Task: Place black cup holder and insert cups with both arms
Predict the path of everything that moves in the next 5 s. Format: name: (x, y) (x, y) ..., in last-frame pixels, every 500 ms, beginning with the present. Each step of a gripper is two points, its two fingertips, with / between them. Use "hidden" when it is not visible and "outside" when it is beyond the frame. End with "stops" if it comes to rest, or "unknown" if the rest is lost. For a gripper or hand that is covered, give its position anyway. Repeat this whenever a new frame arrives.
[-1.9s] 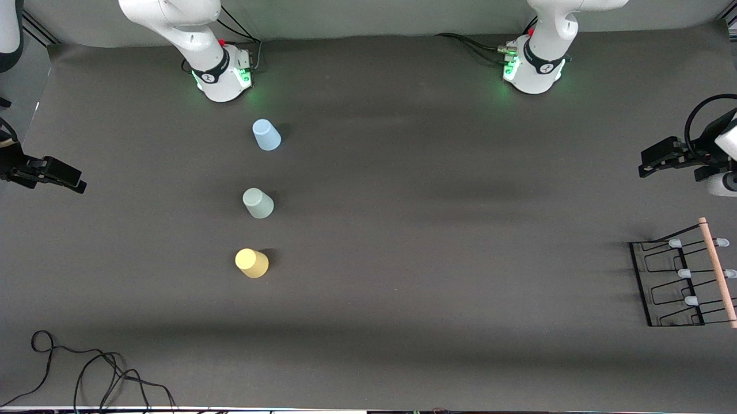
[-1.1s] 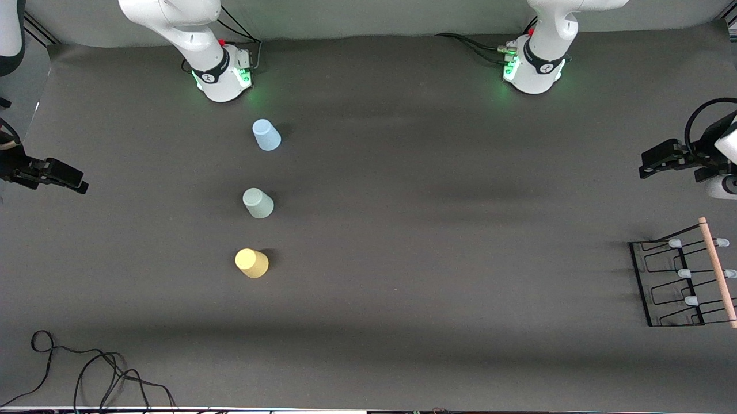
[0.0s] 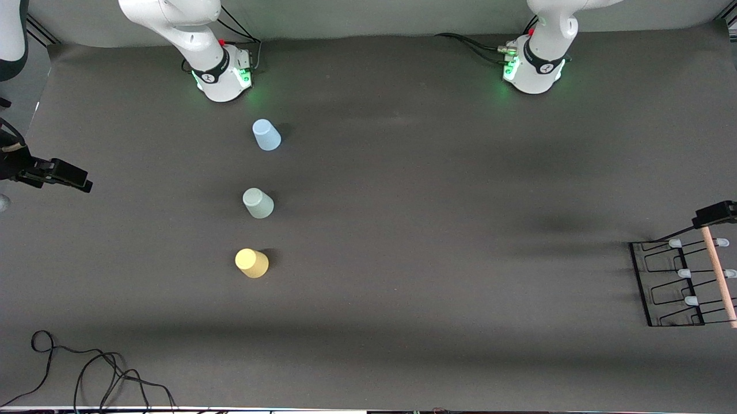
black wire cup holder with wooden handle: (686, 277) (686, 277) (686, 277) (686, 277) (686, 277) (686, 277) (685, 277) (687, 283) (661, 272) (592, 255) (516, 231)
robot's left gripper: (698, 224)/outside (716, 234)/outside (732, 240)/outside (710, 253)/outside (706, 255)/outside (694, 265)/(723, 267) (701, 266)/(711, 266) (707, 271)/(714, 271) (678, 261)/(685, 261) (609, 243)/(616, 244) (524, 220)/(530, 220)

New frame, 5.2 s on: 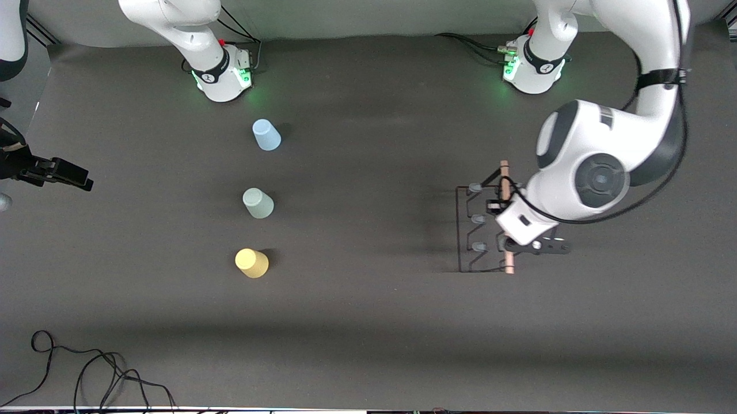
black wire cup holder with wooden handle: (488, 223) (442, 217) (420, 213) (407, 211) (395, 209) stops
robot's left gripper: (499, 212)/(506, 212) (443, 205)/(449, 205) (419, 203)/(424, 203) (404, 197)/(410, 197) (392, 195)/(398, 195) (392, 197)/(397, 197) (390, 197)/(398, 197) (381, 196)/(413, 195) (420, 196)/(460, 192) (553, 218)/(596, 209) (629, 192)/(675, 185)
robot's right gripper: (45, 182)/(89, 187) (45, 182)/(89, 187) (45, 182)/(89, 186) (45, 182)/(89, 186) (45, 182)/(89, 186) (45, 182)/(89, 186) (45, 182)/(89, 186) (49, 181)/(93, 185) (83, 186)/(123, 189) (158, 197)/(194, 205) (203, 202)/(233, 210)

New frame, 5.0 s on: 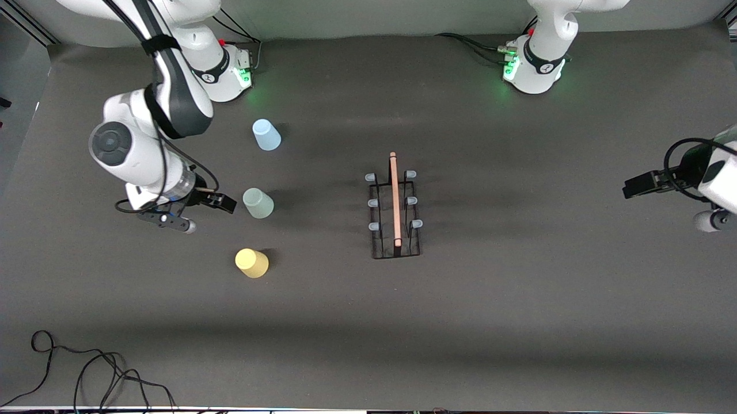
pale green cup: (258, 204) (258, 204) (258, 204) (258, 204) (259, 204) (263, 209) (279, 215) (327, 194) (356, 180) (365, 181) (371, 184)
robot's left gripper: (628, 193)/(674, 186) (655, 185)/(702, 177) (660, 181)/(709, 178) (651, 178)/(702, 180) (658, 178)/(710, 179) (659, 177)/(712, 178) (654, 176)/(706, 177) (647, 176)/(699, 178) stops
robot's right gripper: (201, 202)/(231, 210) (231, 203)/(258, 210) (241, 204)/(266, 211) (243, 202)/(269, 208) (247, 202)/(270, 207) (248, 209)/(267, 214) (263, 213)/(283, 220) (315, 186)/(336, 195) (344, 170)/(365, 180) (357, 176)/(378, 185) (356, 176)/(382, 189)

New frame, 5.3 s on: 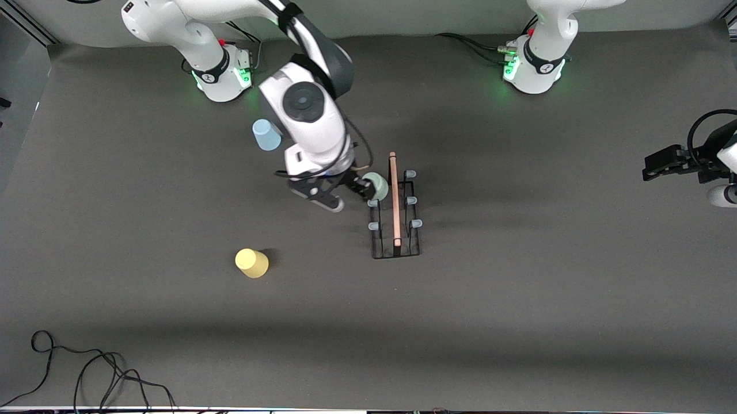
yellow cup: (252, 263) (252, 263) (252, 263) (252, 263) (252, 263) (251, 263) (252, 262) (262, 259) (325, 241) (353, 234) (370, 233)
robot's right gripper: (339, 185)/(366, 198) (260, 217)/(291, 228) (208, 245)/(241, 255) (219, 265)/(250, 274) (229, 266)/(258, 274) (235, 260)/(259, 266) (237, 259)/(258, 264) (245, 256)/(266, 263) (313, 232)/(334, 243) (347, 223)/(366, 236) (356, 225)/(376, 238)

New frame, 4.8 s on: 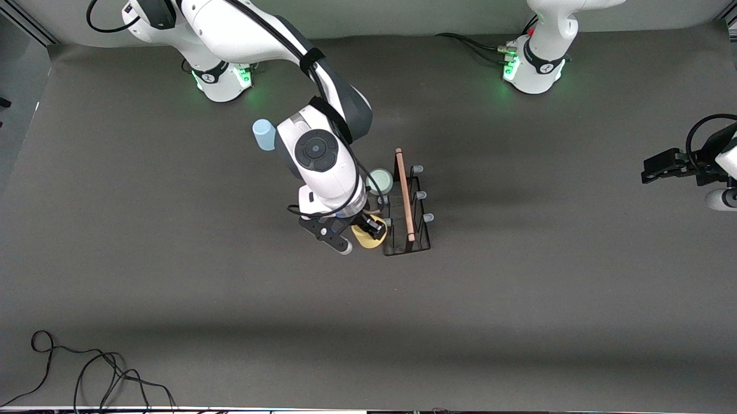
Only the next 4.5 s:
yellow cup: (368, 231) (372, 233) (379, 230) (388, 228) stops
robot's right gripper: (355, 223)/(375, 236) (358, 226)/(377, 239) (367, 220)/(387, 232) (369, 219)/(393, 233) (345, 229)/(372, 244) (259, 242)/(291, 254) (152, 244)/(188, 251) (36, 215)/(75, 224) (38, 203)/(77, 209) (45, 182)/(88, 183)

